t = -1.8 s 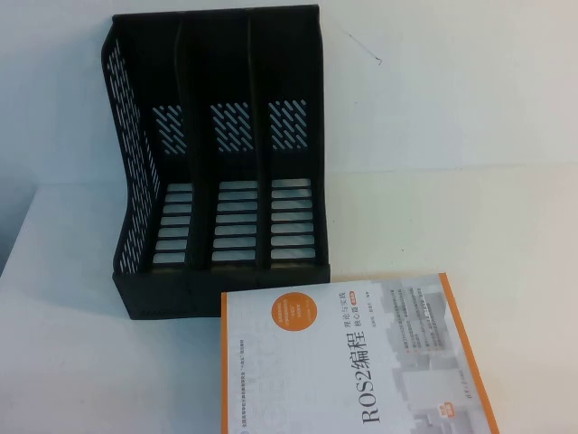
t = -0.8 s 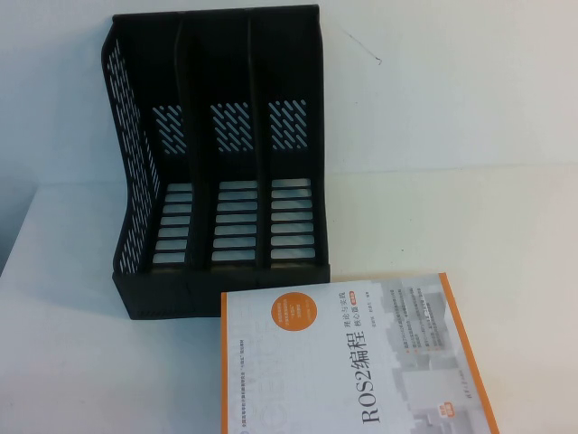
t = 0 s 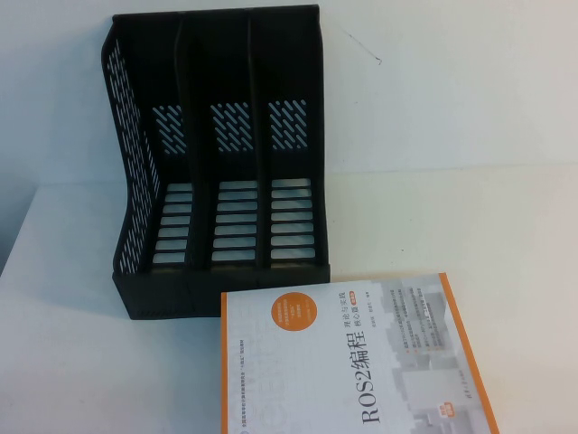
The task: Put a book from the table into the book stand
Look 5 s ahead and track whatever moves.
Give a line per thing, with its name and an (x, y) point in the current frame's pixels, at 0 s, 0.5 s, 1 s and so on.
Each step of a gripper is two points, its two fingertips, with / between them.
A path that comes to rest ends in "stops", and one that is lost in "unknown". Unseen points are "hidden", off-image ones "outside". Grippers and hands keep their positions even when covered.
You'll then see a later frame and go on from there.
white and orange ROS2 book: (348, 371) (348, 371) (348, 371) (348, 371) (348, 371) (348, 371) (348, 371) (348, 371) (323, 372) (292, 373) (292, 373)
left gripper: outside outside outside outside outside outside (77, 413)/(72, 432) (82, 393)/(80, 411) (99, 358)/(99, 373) (118, 336)/(117, 348) (129, 334)/(126, 346)
right gripper: outside outside outside outside outside outside outside (480, 336)/(499, 359) (445, 345)/(464, 364) (400, 355)/(421, 370) outside

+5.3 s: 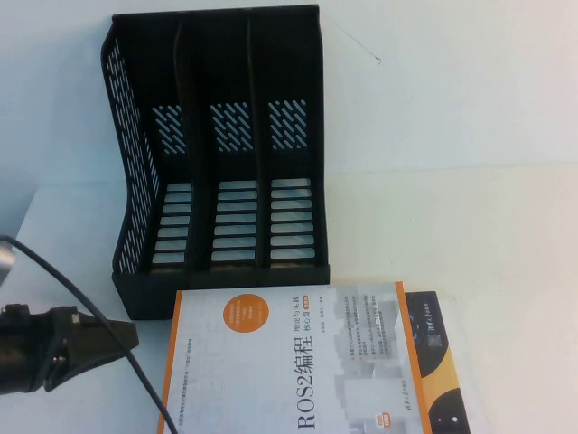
white and orange ROS2 book: (292, 373) (292, 373) (292, 373) (292, 373) (292, 373) (289, 370) (276, 357) (264, 344) (168, 228) (101, 136) (86, 100)
left gripper: (136, 333)/(133, 345) (158, 336)/(149, 358) (179, 340)/(166, 370) (197, 342)/(180, 379) (204, 346)/(187, 378) (219, 362)/(206, 374) (206, 346)/(194, 356) (192, 329)/(183, 338) (109, 181)/(103, 192) (48, 69)/(43, 81) (32, 35)/(27, 47)

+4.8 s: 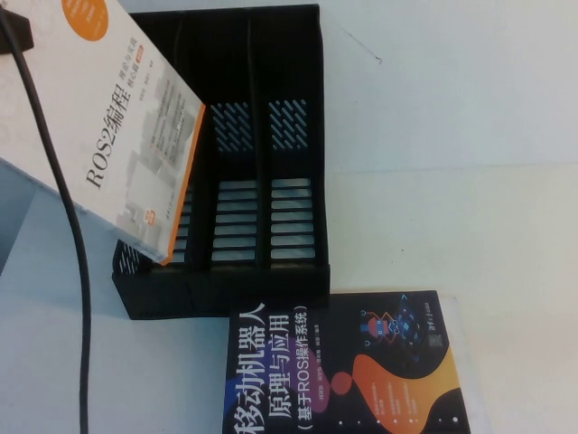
white and orange ROS2 book: (88, 102) (83, 97) (72, 104) (60, 104) (61, 96) (87, 101) (94, 121) (120, 146) (140, 158) (151, 159) (154, 159)
left gripper: (32, 33)/(26, 46) (33, 36)/(27, 48) (16, 40)/(11, 51) (6, 42)/(1, 52) outside (33, 30)/(27, 40) (51, 56)/(45, 65) (74, 63)/(67, 70) (61, 47)/(54, 59) (39, 30)/(32, 48) outside

